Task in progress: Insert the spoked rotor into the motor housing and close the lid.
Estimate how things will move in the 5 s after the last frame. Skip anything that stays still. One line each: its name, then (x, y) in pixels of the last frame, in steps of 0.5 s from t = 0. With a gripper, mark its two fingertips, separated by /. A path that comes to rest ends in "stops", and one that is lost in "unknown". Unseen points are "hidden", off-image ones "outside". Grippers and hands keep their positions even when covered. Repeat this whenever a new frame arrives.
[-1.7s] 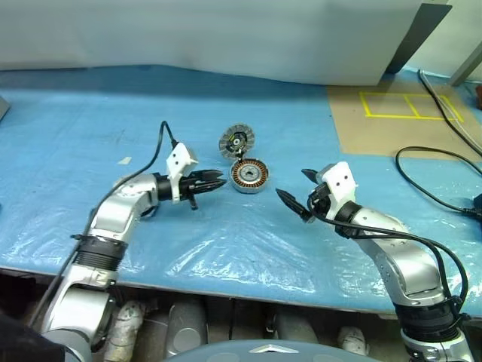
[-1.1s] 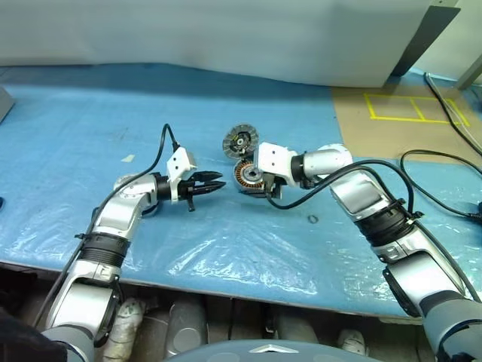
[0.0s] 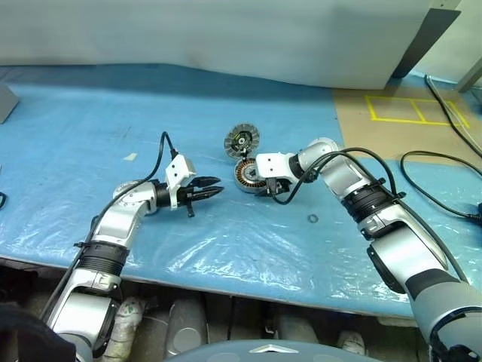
motor housing with copper coils: (252, 176) (251, 192) (250, 205) stops
round motor lid: (241, 141) (238, 158) (236, 170) (240, 164) (231, 168) stops
small dark metal ring: (313, 219) (313, 219) (313, 219) (313, 219) (314, 221) hidden (314, 221) (311, 218) (295, 205) (270, 198) (251, 199)
left gripper: (224, 189)/(221, 180) (227, 194)/(224, 185) (229, 197)/(226, 189) (231, 197)/(229, 188) (232, 199)/(230, 190) (235, 201)/(233, 192) (238, 201)/(236, 192) (240, 199)/(238, 190) (241, 197)/(239, 188) (236, 201)/(234, 192) (230, 210)/(228, 200)
right gripper: (255, 194)/(258, 167) (253, 210)/(257, 182) (252, 222)/(256, 193) (251, 222)/(255, 190) (269, 222)/(276, 194) (284, 220)/(300, 201) (300, 222)/(321, 209) (305, 220)/(319, 211) (290, 207)/(297, 200) (265, 200)/(269, 193) (247, 201)/(250, 194)

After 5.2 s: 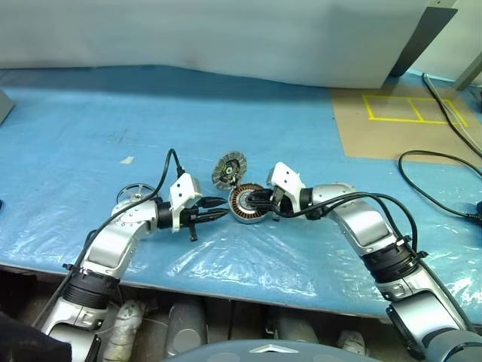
right gripper: (246, 202)/(249, 195) (246, 202)/(248, 195) (245, 202)/(247, 195) (242, 207)/(247, 191) (245, 194)/(248, 186) (244, 192)/(246, 187) (241, 194)/(243, 191) (238, 199)/(239, 195) (238, 184)/(241, 180) (242, 192)/(243, 189) (237, 200)/(239, 196)

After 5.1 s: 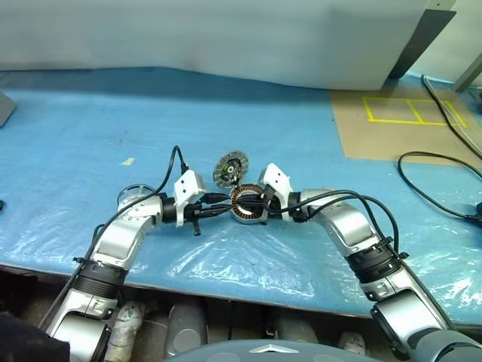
left gripper: (232, 207)/(230, 197) (230, 208)/(227, 198) (229, 211)/(227, 201) (223, 218)/(221, 209) (218, 224)/(215, 216) (212, 225)/(210, 216) (212, 223)/(210, 215) (212, 222)/(209, 213) (212, 221)/(209, 212) (214, 220)/(212, 212) (221, 219)/(218, 210)
right gripper: (236, 201)/(237, 198) (240, 183)/(242, 179) (241, 191)/(242, 188) (241, 193)/(243, 190) (242, 195)/(243, 192) (242, 193)/(244, 190) (241, 187)/(243, 184) (241, 191)/(243, 188) (246, 197)/(248, 194) (252, 198)/(254, 195) (254, 199)/(255, 196)

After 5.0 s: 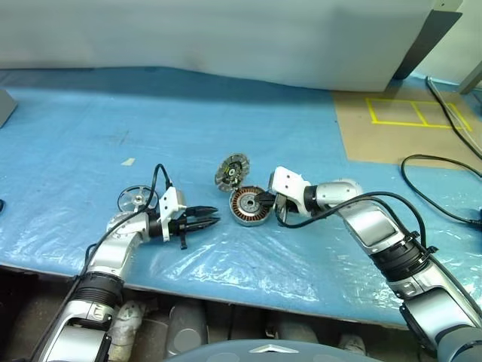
spoked rotor: (139, 201) (139, 201) (139, 201) (141, 201) (136, 201) (133, 203) (138, 200) (137, 201) (137, 201) (136, 202) (130, 207)
left gripper: (221, 219)/(218, 210) (225, 216)/(223, 207) (229, 213)/(227, 204) (234, 209)/(232, 199) (236, 210)/(233, 199) (185, 218)/(182, 208) (119, 158)/(116, 148) (145, 192)/(149, 172) (136, 209)/(144, 179) (139, 219)/(145, 187) (136, 215)/(141, 196)
right gripper: (254, 199)/(255, 196) (239, 186)/(240, 183) (248, 196)/(249, 193) (248, 204)/(249, 201) (246, 194)/(248, 190) (243, 191)/(245, 187) (247, 197)/(248, 194) (246, 201)/(247, 198) (246, 201)/(247, 198) (251, 198)/(252, 195) (252, 198)/(254, 195)

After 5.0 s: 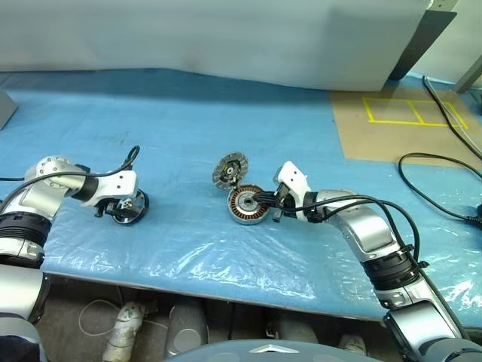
spoked rotor: (130, 207) (137, 209) (156, 207) (154, 209) (155, 210) (158, 213) (159, 213) (173, 202) (208, 175) (243, 173) (247, 199)
left gripper: (136, 215)/(141, 196) (149, 214)/(151, 195) (185, 196)/(185, 176) (168, 188)/(168, 169) (150, 217)/(156, 197) (152, 224)/(157, 202) (153, 218)/(157, 205) (169, 205)/(172, 196) (202, 180)/(203, 169) (237, 178)/(237, 167) (239, 203)/(240, 193)
right gripper: (252, 198)/(254, 195) (258, 196)/(259, 193) (277, 190)/(279, 187) (283, 193)/(284, 190) (276, 198)/(279, 195) (278, 198)/(280, 195) (280, 197)/(282, 194) (279, 197)/(281, 194) (282, 196)/(284, 193) (286, 193)/(289, 190) (287, 195)/(289, 192)

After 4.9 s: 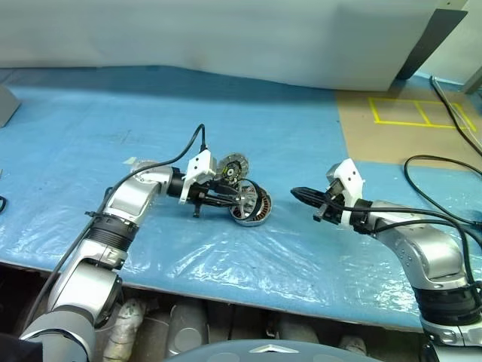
round motor lid: (231, 170) (230, 170) (230, 170) (230, 170) (230, 170) (230, 170) (232, 171) (232, 171) (239, 181) (249, 195) (251, 201)
left gripper: (239, 203)/(240, 193) (239, 203)/(240, 194) (240, 184)/(240, 177) (237, 166)/(237, 161) (227, 171)/(226, 165) (227, 172)/(227, 167) (214, 144)/(212, 140) (223, 151)/(222, 147) (235, 175)/(234, 169) (246, 200)/(246, 192) (236, 184)/(235, 177)
right gripper: (290, 192)/(292, 189) (274, 208)/(276, 204) (267, 201)/(269, 197) (252, 193)/(255, 190) (249, 198)/(250, 195) (247, 198)/(248, 195) (250, 206)/(251, 203) (263, 189)/(265, 186) (266, 186)/(268, 183) (266, 189)/(269, 186) (255, 199)/(263, 185)

